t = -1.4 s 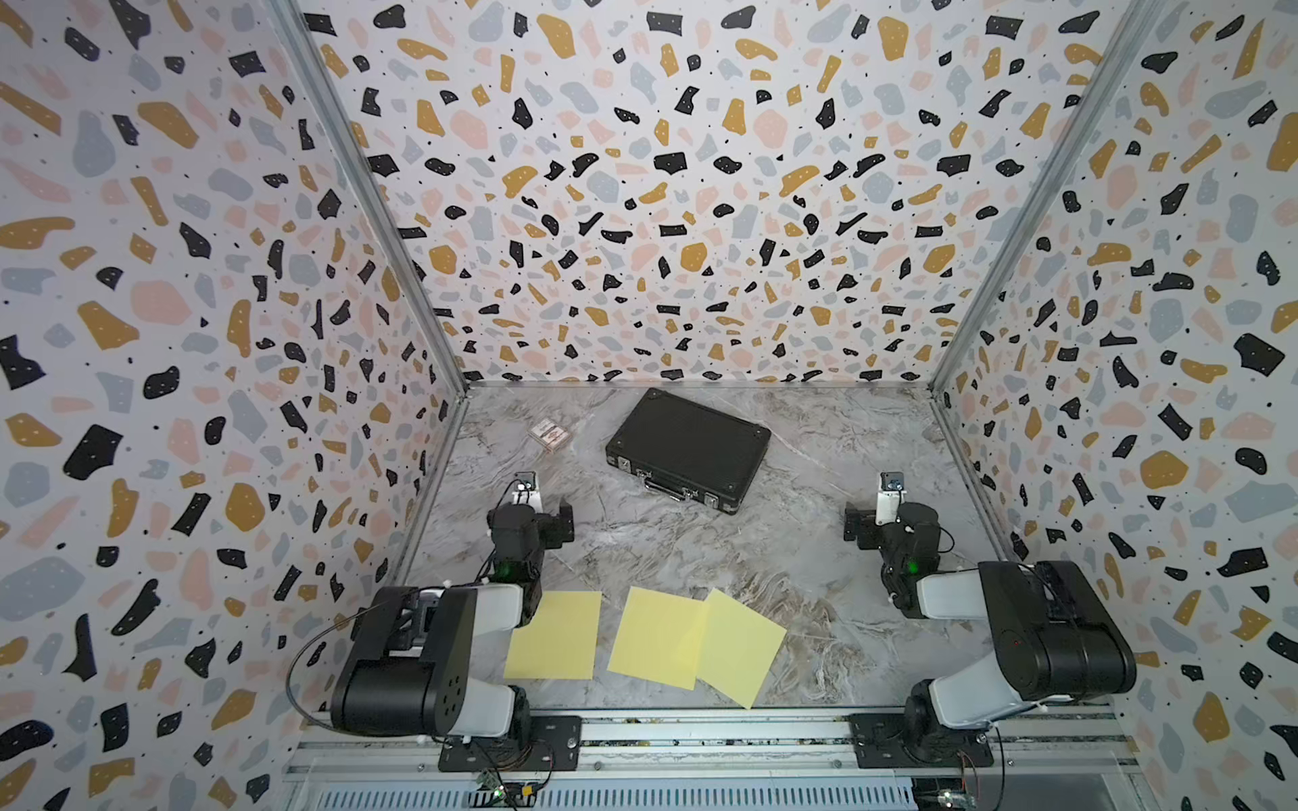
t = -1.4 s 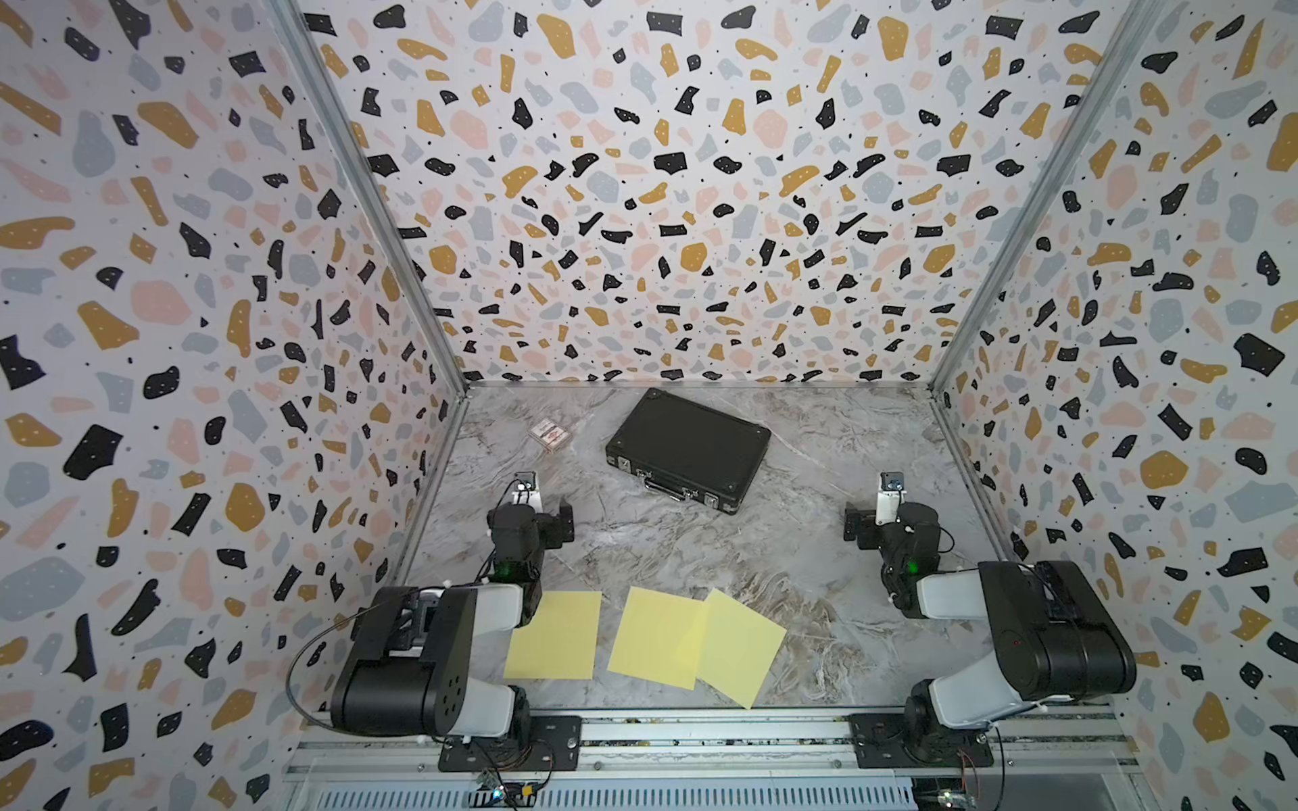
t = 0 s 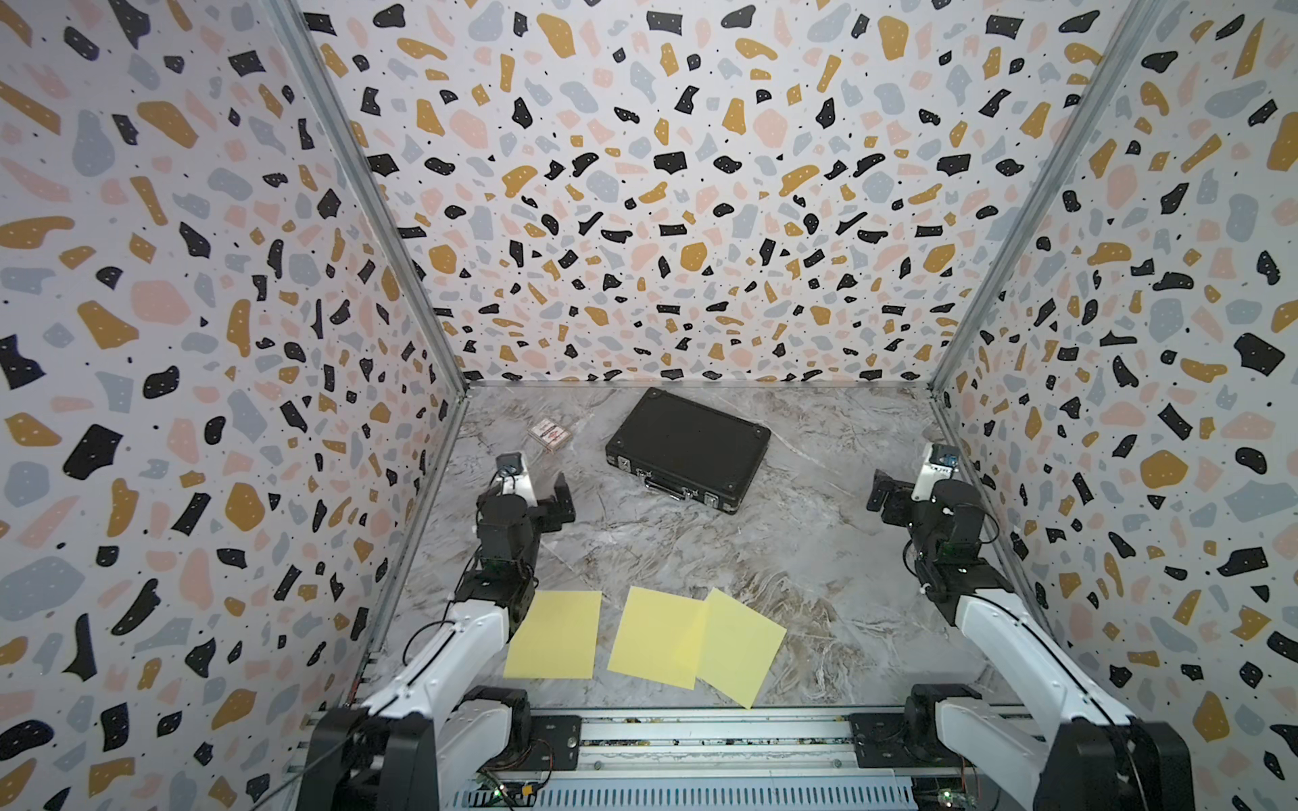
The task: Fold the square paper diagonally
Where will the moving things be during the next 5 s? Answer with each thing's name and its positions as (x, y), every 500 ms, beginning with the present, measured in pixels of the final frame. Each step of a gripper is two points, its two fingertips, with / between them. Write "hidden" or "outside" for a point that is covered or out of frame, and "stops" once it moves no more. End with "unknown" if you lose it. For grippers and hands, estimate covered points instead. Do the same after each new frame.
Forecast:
yellow square paper: (736, 647) (736, 647) (736, 647) (736, 647) (761, 622) (785, 598) (803, 580) (795, 588) (787, 595) (779, 601) (767, 606)
yellow square paper: (659, 637) (659, 637) (659, 637) (659, 637) (669, 631) (678, 625) (685, 620) (685, 620) (685, 620) (681, 616) (657, 592)
robot's left gripper: (506, 482)/(560, 474) (574, 530)/(611, 514) (637, 599)/(658, 597) (632, 622)/(651, 618) (628, 624)/(647, 619) (628, 631)/(645, 626) (633, 638)/(648, 634) (643, 630)/(655, 627) (687, 615)/(698, 614) (674, 613)/(688, 612) (641, 585)/(656, 584)
robot's right gripper: (878, 473)/(932, 485) (826, 557)/(856, 577) (786, 631)/(798, 632) (739, 651)/(750, 648) (758, 631)/(769, 628) (803, 593)/(815, 593) (811, 583)/(825, 584) (800, 591)/(814, 590) (802, 605)/(815, 605) (785, 610)/(797, 610) (777, 613)/(788, 613)

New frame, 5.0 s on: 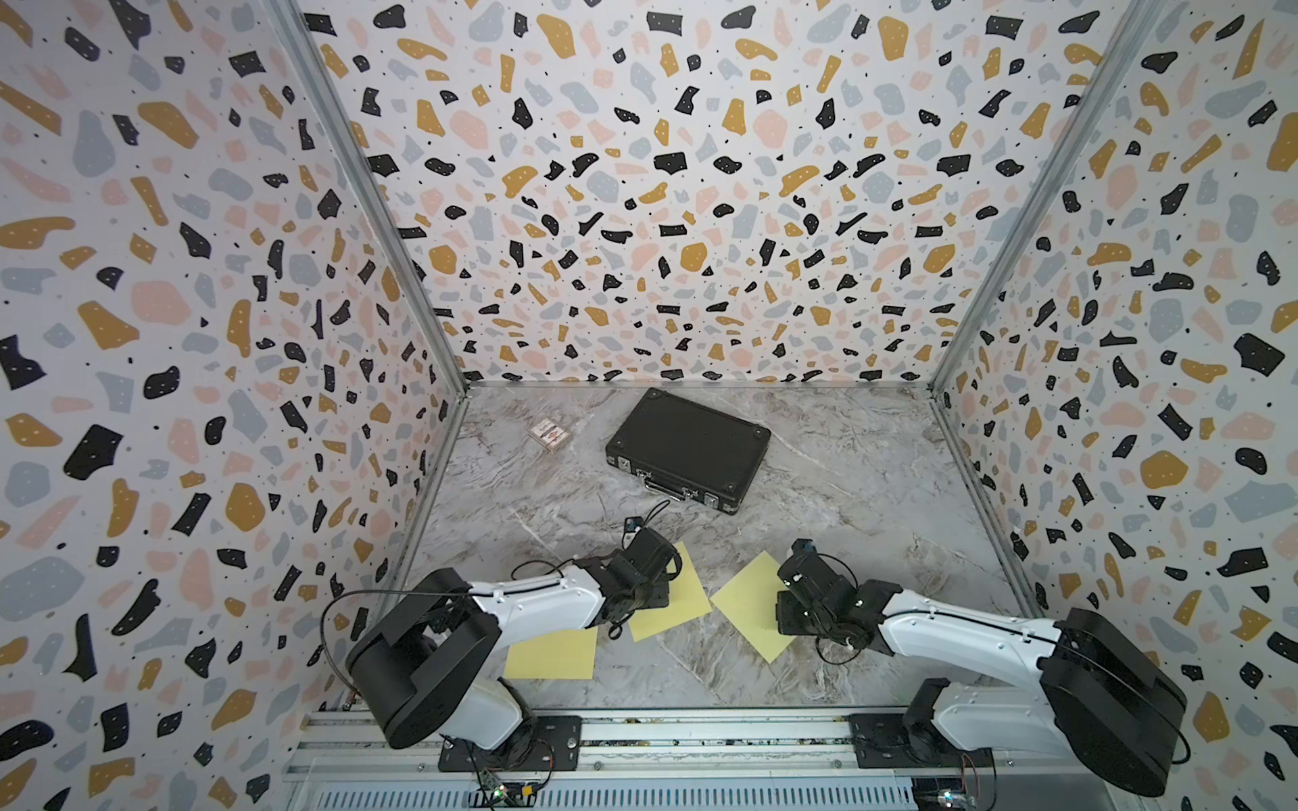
robot's left gripper: (641, 585)/(655, 584) (639, 587)/(658, 586) (705, 612)/(711, 612) (723, 603)/(727, 604) stops
robot's right gripper: (777, 613)/(788, 613) (773, 617)/(784, 617) (773, 618)/(785, 618) (773, 619)/(784, 619) (772, 619)/(784, 619) (780, 619)/(815, 618) (802, 619)/(834, 622) (801, 617)/(828, 621) (780, 601)/(807, 606) (765, 595)/(791, 603) (765, 575)/(789, 586)

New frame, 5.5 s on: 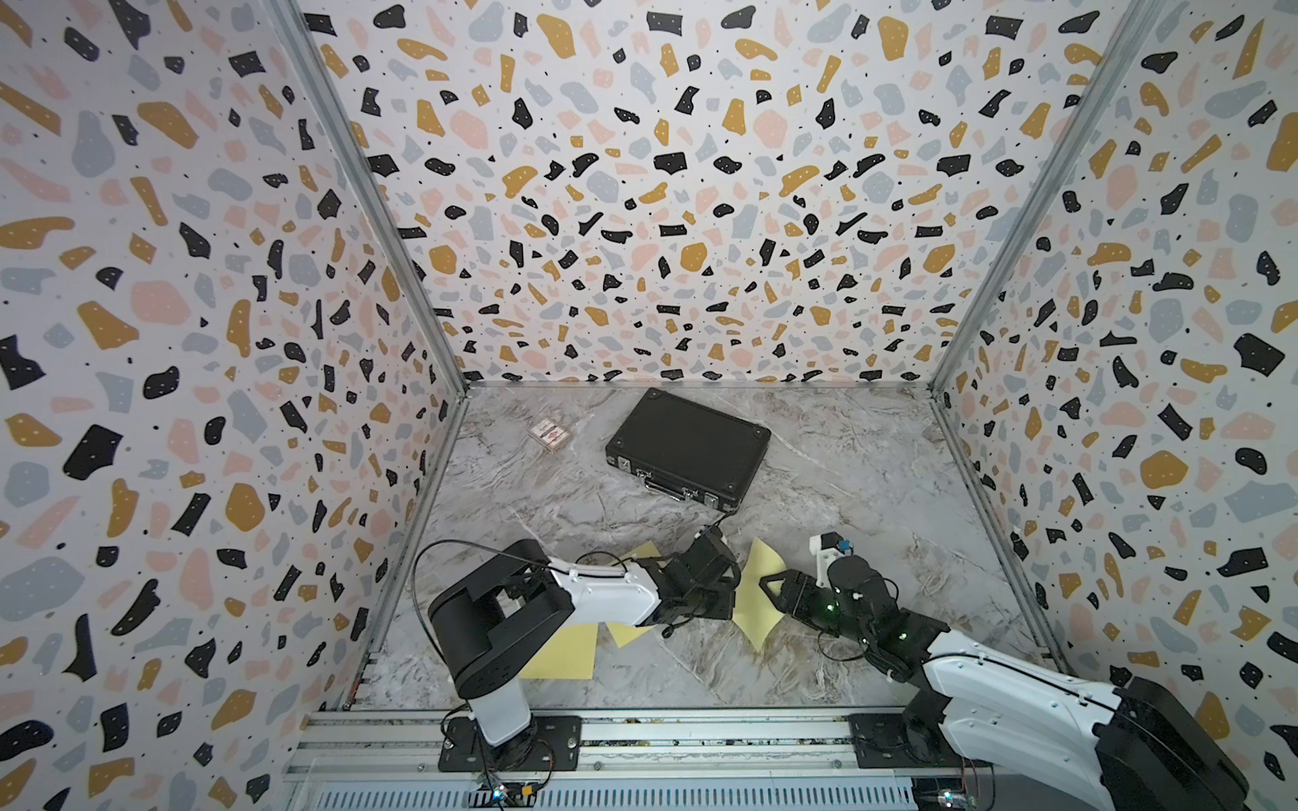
yellow square paper: (760, 596) (760, 595) (766, 599) (770, 605) (771, 606) (775, 606) (781, 611) stops
robot's right gripper: (760, 581)/(779, 592) (755, 568)/(778, 582) (759, 571)/(779, 582) (780, 582)/(806, 590) (796, 593)/(813, 598) (810, 600)/(811, 601) (819, 604)/(821, 604) stops

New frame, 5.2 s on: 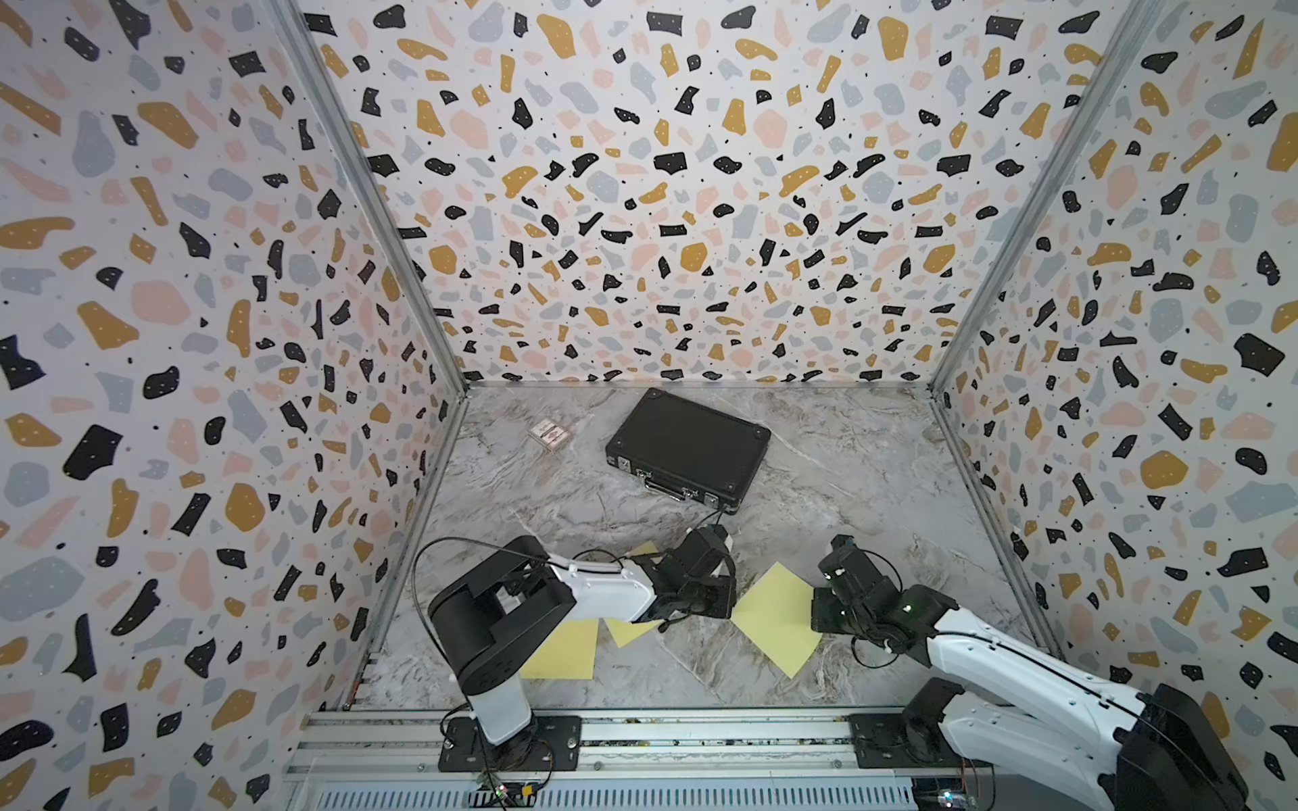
robot's right gripper: (819, 606)/(820, 606) (819, 606)/(820, 606) (818, 605)/(819, 606) (806, 605)/(808, 605) (770, 599)/(771, 599) (755, 611)/(756, 612) (752, 609)/(753, 609) (750, 609)/(751, 609) (749, 607)/(751, 607) (737, 602)/(751, 605) (734, 602)/(754, 606)

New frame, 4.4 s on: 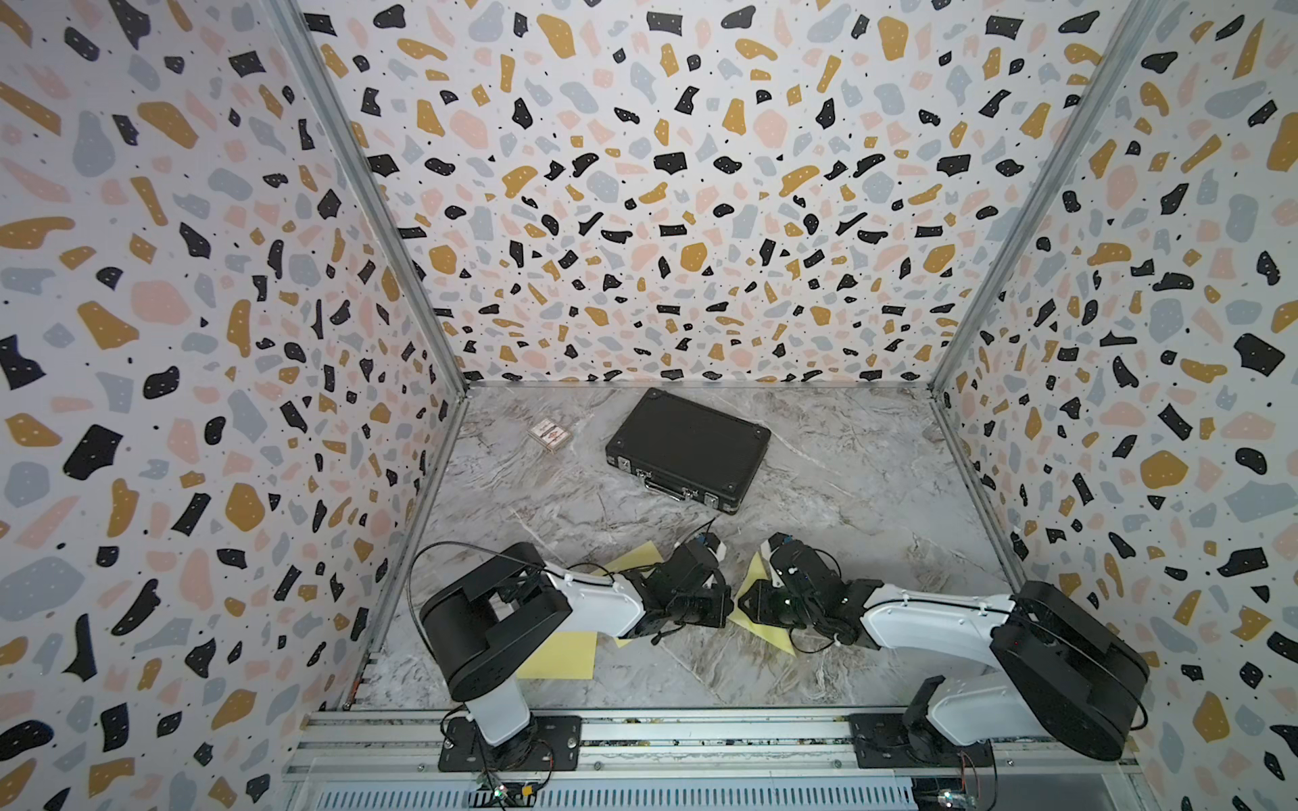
robot's right gripper: (739, 603)/(750, 605) (734, 603)/(754, 606) (748, 608)/(753, 609) (751, 608)/(752, 609) (752, 610)/(753, 610) (753, 611)/(754, 611) (753, 611)/(754, 611) (753, 612)/(754, 612) (760, 614)/(762, 614) (785, 619)/(786, 619) (787, 626)/(801, 631)

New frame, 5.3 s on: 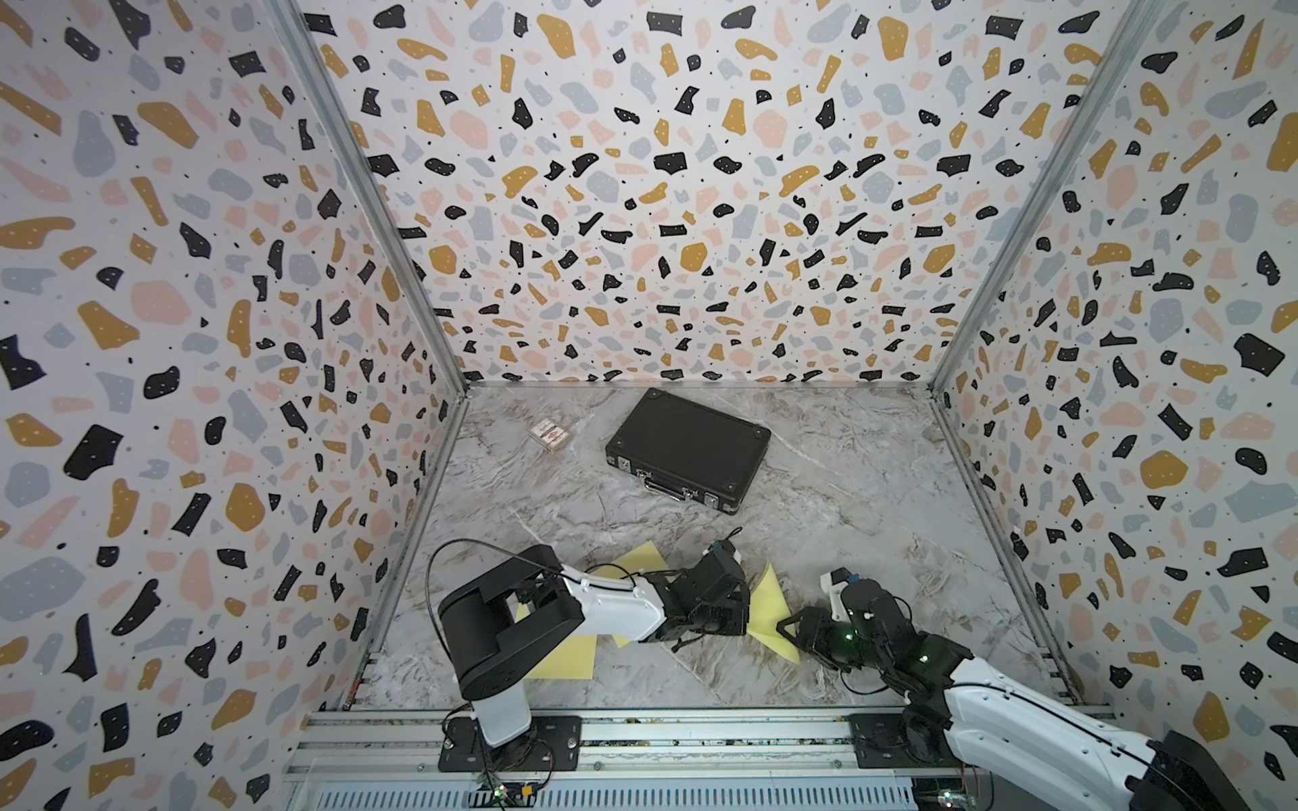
robot's right gripper: (777, 628)/(793, 640) (772, 629)/(783, 639) (778, 637)/(778, 638) (775, 635)/(784, 645) (777, 637)/(784, 644) (768, 626)/(783, 634) (768, 617)/(780, 620) (771, 612)/(774, 612) (762, 597)/(774, 598) (760, 587)/(770, 588) (758, 576)/(761, 576)

